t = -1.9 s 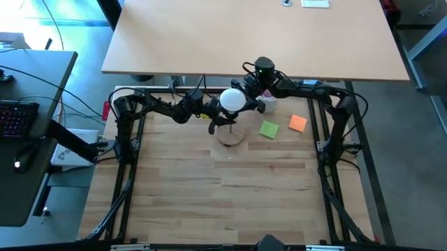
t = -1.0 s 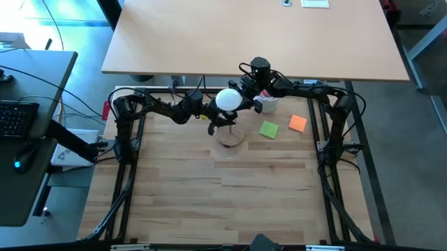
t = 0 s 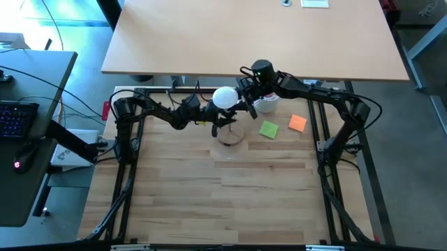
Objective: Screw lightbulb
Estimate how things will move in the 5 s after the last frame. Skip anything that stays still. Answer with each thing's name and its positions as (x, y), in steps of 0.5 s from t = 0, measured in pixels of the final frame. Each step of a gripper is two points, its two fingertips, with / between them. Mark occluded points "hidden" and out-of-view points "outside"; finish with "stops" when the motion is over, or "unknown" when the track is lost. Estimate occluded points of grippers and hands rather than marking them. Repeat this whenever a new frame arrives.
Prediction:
robot's left gripper: (237, 113)/(236, 119) (237, 112)/(237, 118) (237, 113)/(237, 118) (237, 112)/(237, 118) (237, 114)/(238, 119) (236, 113)/(237, 122) (234, 116)/(235, 125) (230, 119)/(231, 128) (231, 109)/(232, 119) (235, 108)/(236, 116) (236, 113)/(236, 120)
robot's right gripper: (227, 114)/(226, 109) (227, 113)/(226, 108) (226, 113)/(226, 108) (227, 114)/(227, 108) (234, 114)/(233, 105) (242, 113)/(242, 104) (235, 120)/(237, 110) (235, 116)/(237, 104) (235, 113)/(233, 101) (230, 111)/(225, 102) (230, 111)/(224, 106)

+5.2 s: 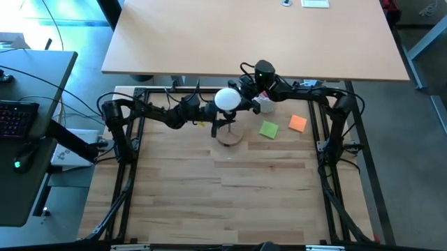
white light bulb: (228, 100) (226, 97) (223, 97) (215, 98) (217, 97) (216, 97) (216, 97) (217, 97) (222, 97) stops
robot's right gripper: (229, 111)/(224, 106) (227, 109)/(223, 105) (221, 112)/(220, 106) (220, 110)/(219, 104) (226, 111)/(224, 105) (234, 99)/(233, 91) (225, 91)/(222, 81) (217, 95)/(213, 85) (231, 99)/(228, 90) (255, 106)/(252, 98) (249, 130)/(248, 124)

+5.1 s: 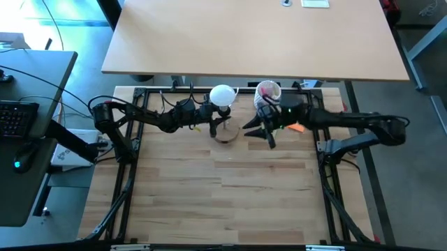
white light bulb: (222, 97) (222, 97) (222, 97) (222, 98) (222, 99) (223, 100) (224, 100) (222, 99) (221, 97) (234, 102) (245, 113)
robot's left gripper: (229, 110)/(231, 118) (230, 111)/(231, 118) (230, 111)/(231, 119) (230, 111)/(231, 119) (230, 112)/(231, 119) (230, 112)/(231, 119) (230, 112)/(232, 120) (230, 112)/(231, 119) (230, 112)/(231, 119) (229, 111)/(231, 119) (223, 113)/(225, 125)
robot's right gripper: (244, 135)/(242, 129) (234, 122)/(233, 115) (231, 120)/(229, 107) (233, 111)/(229, 99) (228, 111)/(222, 100) (227, 112)/(217, 104) (229, 111)/(220, 106) (223, 108)/(217, 103) (222, 105)/(217, 100) (236, 112)/(232, 105) (241, 120)/(239, 113)

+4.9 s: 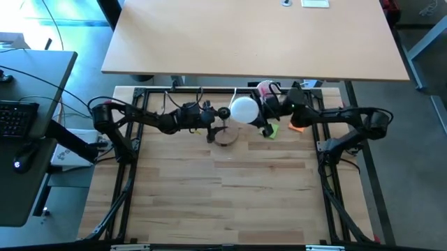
white light bulb: (244, 111) (246, 119) (250, 123) (247, 128) (243, 129) (242, 129) (242, 128) (235, 128) (222, 131) (219, 133) (220, 135)
robot's left gripper: (226, 115)/(227, 126) (221, 132)/(220, 145) (238, 123)/(238, 138) (243, 123)/(241, 138) (242, 125)/(238, 140) (245, 129)/(241, 141) (243, 133)/(241, 138) (235, 135)/(233, 139) (223, 141)/(220, 145) stops
robot's right gripper: (241, 119)/(239, 112) (241, 128)/(238, 120) (243, 132)/(240, 123) (240, 135)/(237, 127) (238, 136)/(235, 128) (236, 137)/(234, 128) (236, 137)/(233, 129) (234, 139)/(230, 128) (236, 141)/(229, 131) (234, 141)/(224, 127) (233, 146)/(220, 134)

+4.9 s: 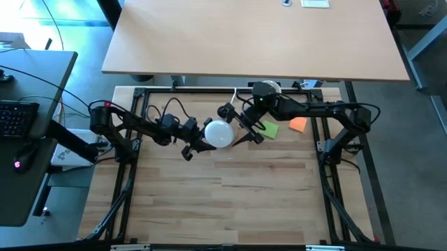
white light bulb: (219, 135) (223, 135) (227, 136) (229, 136) (229, 133) (227, 119) (224, 99) stops
robot's left gripper: (221, 143)/(218, 147) (224, 142)/(222, 146) (227, 143)/(225, 147) (227, 143)/(225, 147) (228, 142)/(225, 149) (220, 130)/(221, 138) (220, 109)/(223, 118) (224, 110)/(226, 119) (226, 109)/(228, 118) (232, 109)/(234, 117) (233, 111)/(234, 117)
robot's right gripper: (233, 146)/(220, 134) (228, 147)/(216, 134) (230, 152)/(217, 140) (226, 149)/(219, 142) (227, 147)/(220, 140) (223, 119)/(219, 112) (221, 109)/(218, 102) (222, 110)/(219, 104) (223, 109)/(220, 103) (223, 110)/(220, 105) (224, 113)/(221, 107)

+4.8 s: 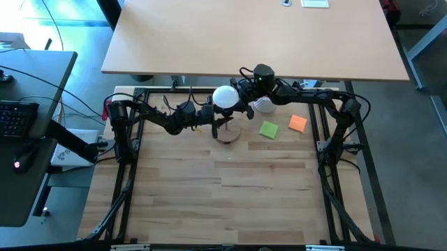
white light bulb: (226, 98) (224, 98) (223, 97) (221, 96) (214, 94) (213, 93) (212, 93) (211, 95) (212, 95) stops
robot's left gripper: (233, 111)/(234, 117) (233, 111)/(234, 117) (232, 110)/(234, 115) (227, 109)/(229, 115) (225, 108)/(228, 113) (224, 107)/(227, 112) (215, 110)/(221, 121) (210, 104)/(215, 117) (207, 92)/(213, 105) (197, 85)/(204, 99) (216, 84)/(218, 98)
robot's right gripper: (224, 111)/(221, 106) (224, 111)/(222, 106) (221, 112)/(220, 107) (219, 111)/(218, 106) (213, 109)/(214, 104) (212, 105)/(215, 101) (212, 107)/(214, 103) (212, 110)/(213, 104) (214, 108)/(215, 102) stops

